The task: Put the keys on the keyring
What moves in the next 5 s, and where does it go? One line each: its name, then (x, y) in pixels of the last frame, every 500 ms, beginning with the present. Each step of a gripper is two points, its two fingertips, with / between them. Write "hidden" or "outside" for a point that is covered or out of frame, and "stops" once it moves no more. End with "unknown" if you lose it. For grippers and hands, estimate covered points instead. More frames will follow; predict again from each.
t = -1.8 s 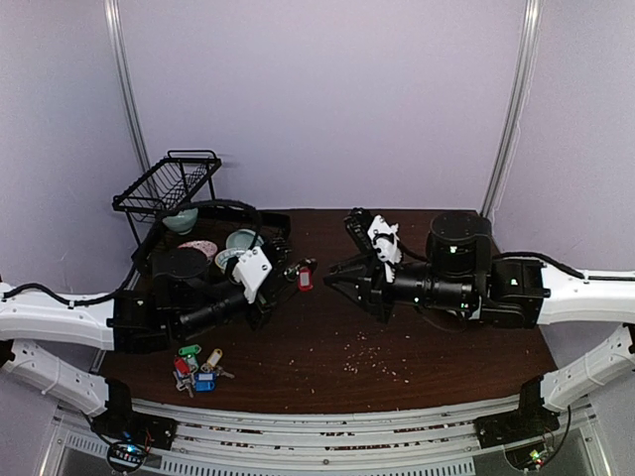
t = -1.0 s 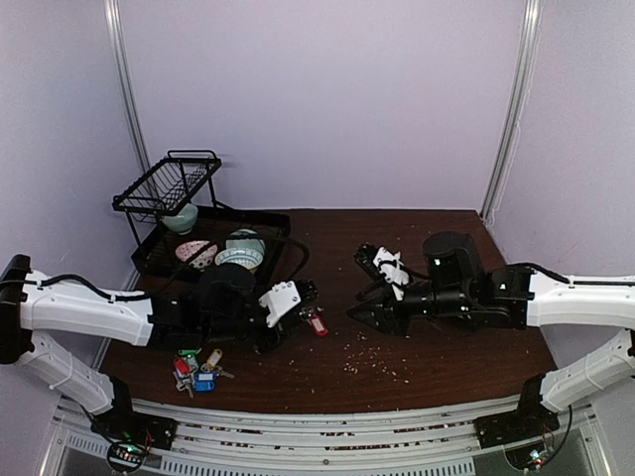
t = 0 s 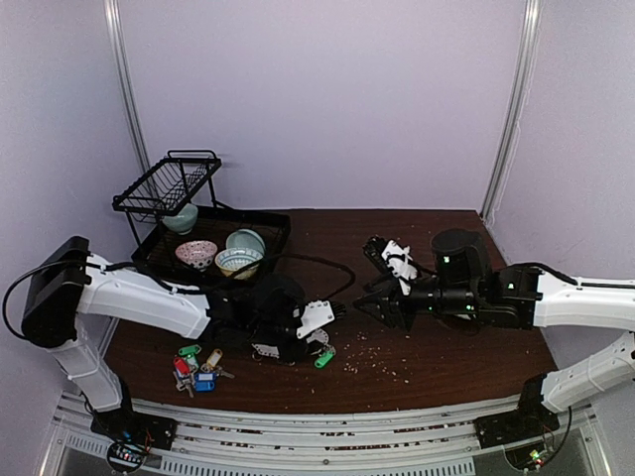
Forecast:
key with yellow tag: (211, 361) (211, 361) (211, 361) (211, 361) (211, 361) (211, 361) hidden (240, 322) (258, 278) (260, 260) (258, 258)
key with blue tag: (213, 375) (213, 375) (213, 375) (213, 375) (213, 375) (216, 375) (236, 375) (267, 378) stops
left gripper: (301, 346)/(297, 357) (279, 331)/(267, 345) (262, 338)/(247, 353) (248, 343)/(233, 358) (237, 344)/(222, 361) (226, 349)/(210, 365) (224, 354)/(214, 360) (248, 302)/(247, 307) (264, 257)/(263, 261) (264, 242)/(263, 246) (261, 238)/(260, 242)
right gripper: (363, 288)/(353, 303) (355, 308)/(347, 317) (345, 323)/(340, 333) (335, 339)/(335, 350) (306, 355)/(313, 368) (305, 351)/(312, 365) (304, 346)/(310, 359) (301, 323)/(301, 335) (291, 292)/(286, 307) (262, 275)/(261, 284) (253, 272)/(253, 278)

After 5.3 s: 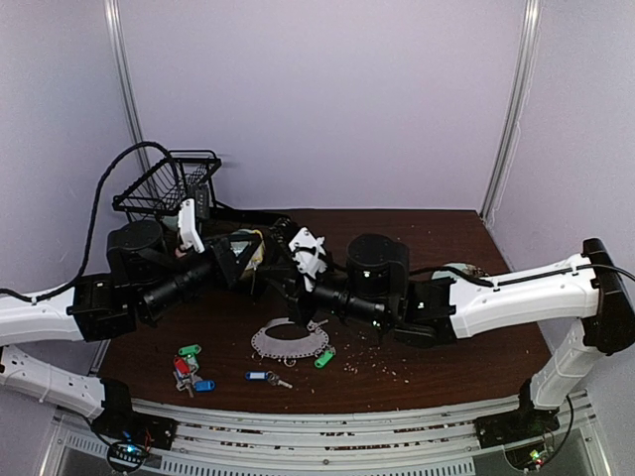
large flat metal keyring: (290, 339) (290, 339) (290, 339) (290, 339) (290, 339) (290, 339) (289, 338) (287, 335) (285, 332) (296, 334) (302, 327)
key with green tag: (324, 358) (324, 358) (324, 358) (324, 358) (324, 358) (324, 358) (324, 356) (324, 353) (324, 349) (331, 346) hidden
key with yellow tag: (257, 259) (244, 257) (247, 263) (251, 265) (277, 279) (337, 296) (372, 308) (373, 312) (373, 316) stops
left gripper: (260, 236)/(259, 240) (247, 231)/(246, 235) (252, 234)/(251, 238) (248, 235)/(249, 239) (245, 250)/(250, 256) (286, 309)/(280, 320) (308, 343)/(296, 357) (305, 341)/(293, 354) (302, 340)/(290, 350) (307, 344)/(297, 352) (309, 337)/(301, 342)
right gripper: (256, 270)/(256, 275) (270, 258)/(268, 268) (253, 262)/(248, 271) (254, 261)/(254, 265) (279, 265)/(279, 269) (341, 285)/(341, 289) (377, 299)/(377, 303) (377, 303)/(377, 307) (377, 308)/(377, 312) stops

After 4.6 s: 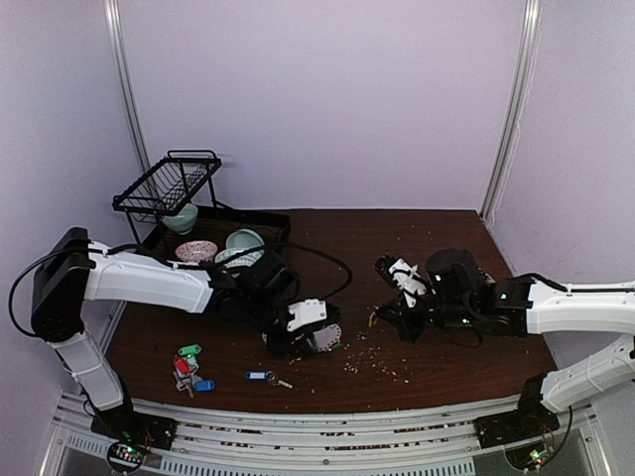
large flat metal keyring: (302, 335) (302, 323) (302, 323) (302, 325) (300, 326) (298, 326) (294, 326) stops
key with green tag: (334, 346) hidden hidden (330, 342) (330, 343) (329, 343) (324, 343) (320, 343) stops
key with yellow tag: (373, 317) (375, 316) (371, 323) (369, 328) (378, 322) (382, 321) (382, 322) (382, 323) (376, 339) (370, 349) (368, 349)
left gripper: (310, 347)/(302, 353) (309, 332)/(301, 337) (300, 337)/(290, 343) (296, 341)/(285, 348) (313, 337)/(303, 343) (327, 334)/(318, 339) (320, 332)/(308, 339) (313, 329)/(297, 338) (310, 328)/(288, 340) (307, 322)/(280, 337) (295, 305)/(268, 325)
right gripper: (377, 309)/(377, 313) (378, 310)/(378, 314) (374, 316)/(374, 320) (373, 320)/(373, 324) (381, 315)/(381, 319) (387, 311)/(387, 315) (387, 313)/(387, 317) (387, 315)/(387, 319) (381, 331)/(382, 334) (371, 338)/(376, 343) (347, 334)/(357, 341)

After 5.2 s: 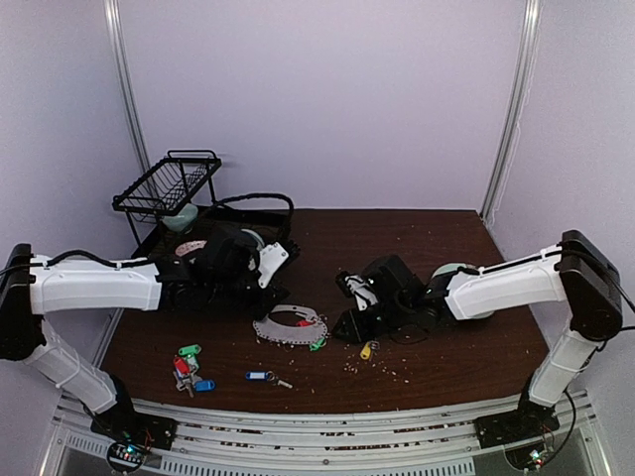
large flat metal keyring: (290, 325) (290, 325) (290, 325) (298, 331) (319, 347) (325, 354) (312, 347) (311, 344) (305, 348) (300, 352) (292, 347)
key with red tag: (306, 322) (306, 322) (306, 322) (307, 325) (312, 332) (315, 337) hidden (300, 326) (303, 330) (305, 334) (286, 328)
key with green tag: (317, 343) (317, 343) (316, 344) (316, 344) hidden hidden (323, 328) (316, 325) (316, 328) (315, 331) (298, 326)
left gripper: (288, 295)/(262, 318) (279, 289)/(255, 314) (278, 287)/(254, 314) (281, 290)/(261, 314) (291, 299)/(283, 317) (299, 306)/(298, 321) (301, 309)/(300, 323) (302, 312)/(301, 318) (301, 315)/(300, 320) (300, 317)/(299, 322) (288, 315)/(288, 319)
right gripper: (332, 332)/(344, 340) (322, 343)/(332, 352) (321, 338)/(331, 348) (321, 333)/(328, 343) (321, 328)/(325, 335) (318, 322)/(320, 326) (310, 314)/(311, 318) (305, 311)/(306, 315) (303, 313)/(304, 317) (301, 315)/(302, 319) (309, 304)/(310, 324)

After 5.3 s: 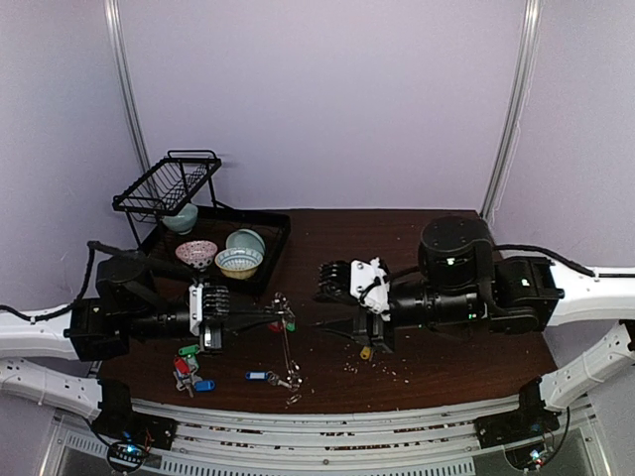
large flat metal keyring: (287, 344) (284, 343) (284, 338) (282, 340) (283, 343) (276, 349) (271, 350) (271, 344) (275, 346) (274, 342) (273, 338)
key with red tag: (276, 324) (275, 323) (271, 319) (270, 322) (269, 324) (278, 328) (278, 327) (263, 321) (265, 325) (266, 323) (262, 321)
left gripper: (281, 313)/(281, 317) (277, 313)/(277, 317) (275, 311)/(275, 315) (273, 312)/(273, 316) (273, 312)/(273, 316) (266, 313)/(266, 323) (261, 308)/(260, 323) (261, 294)/(258, 314) (267, 296)/(265, 316) (270, 301)/(268, 313) (271, 305)/(271, 310)
right gripper: (314, 297)/(315, 326) (296, 299)/(298, 321) (278, 303)/(280, 319) (272, 305)/(274, 314) (260, 307)/(263, 315) (264, 307)/(265, 314) (264, 307)/(265, 312) (260, 307)/(261, 313) (260, 309)/(261, 313) (261, 305)/(262, 310) (266, 299)/(266, 308)

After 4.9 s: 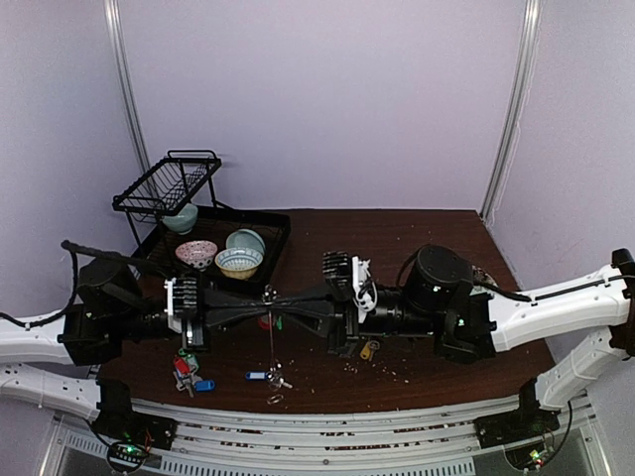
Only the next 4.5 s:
large flat metal keyring: (272, 339) (276, 333) (278, 332) (280, 336) (286, 340) (319, 349) (330, 377) (329, 377) (322, 329) (358, 296)
key with red tag: (264, 320) (250, 324) (257, 321) (271, 319) (266, 320) (296, 320) (313, 348) (315, 353) (309, 309) hidden
key with green tag: (279, 321) (272, 315) (278, 316) hidden (279, 319) (306, 321) (323, 348) (328, 354) (324, 307) (374, 284)
left gripper: (272, 304)/(271, 309) (269, 310)/(269, 314) (270, 309)/(270, 313) (272, 309)/(272, 313) (267, 299)/(268, 325) (264, 296)/(267, 328) (262, 292)/(266, 329) (259, 287)/(265, 325) (256, 282)/(265, 318) (289, 258)/(299, 284)
right gripper: (263, 302)/(264, 307) (282, 284)/(275, 310) (274, 302)/(274, 312) (271, 307)/(272, 313) (278, 312)/(279, 316) (309, 323)/(310, 327) (321, 348)/(323, 353) (320, 340)/(322, 345) (312, 295)/(313, 300) (362, 268)/(363, 273)

